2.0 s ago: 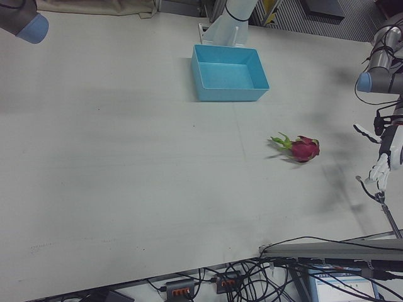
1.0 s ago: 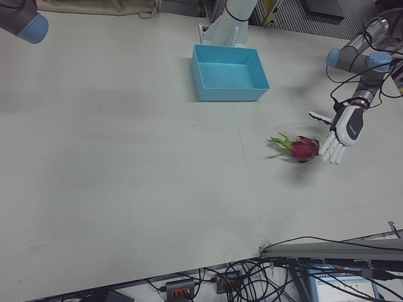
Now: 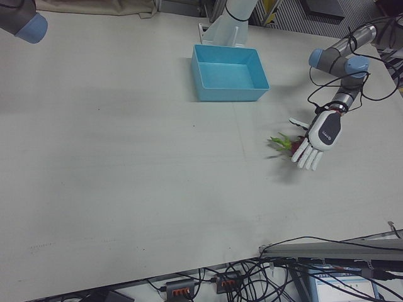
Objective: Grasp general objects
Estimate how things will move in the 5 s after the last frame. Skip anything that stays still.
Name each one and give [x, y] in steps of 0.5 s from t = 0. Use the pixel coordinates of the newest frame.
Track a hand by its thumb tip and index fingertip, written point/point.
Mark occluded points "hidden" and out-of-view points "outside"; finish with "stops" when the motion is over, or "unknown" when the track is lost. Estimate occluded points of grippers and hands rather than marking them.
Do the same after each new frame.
white five-fingered robot hand: [290, 120]/[293, 160] [292, 124]/[294, 162] [295, 129]/[296, 163] [297, 133]/[297, 165] [298, 134]/[298, 167] [297, 136]/[299, 169] [297, 138]/[299, 172] [298, 134]/[301, 172] [299, 131]/[302, 170] [300, 135]/[297, 169] [301, 140]/[295, 170]

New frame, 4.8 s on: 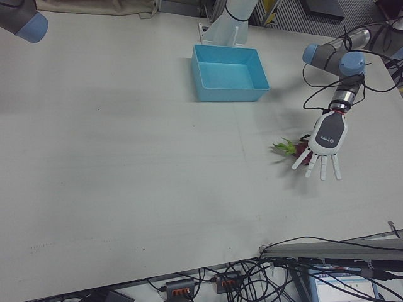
dragon fruit: [303, 152] [303, 154] [304, 155] [304, 156] [302, 153] [300, 150] [296, 138] [287, 120] [255, 87] [237, 69] [232, 65]
white five-fingered robot hand: [300, 138]/[293, 168] [304, 142]/[298, 173] [307, 145]/[302, 178] [308, 145]/[306, 178] [305, 140]/[310, 172] [302, 135]/[313, 165] [297, 122]/[310, 153] [289, 105]/[299, 136] [262, 73]/[261, 105] [247, 58]/[239, 89] [241, 57]/[232, 84]

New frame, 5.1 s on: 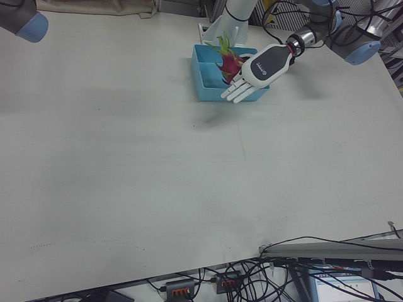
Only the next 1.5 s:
dragon fruit: [231, 64] [225, 68] [218, 73] [217, 74]
white five-fingered robot hand: [240, 57]/[230, 83] [244, 57]/[227, 87] [247, 57]/[224, 91] [259, 70]/[242, 112]

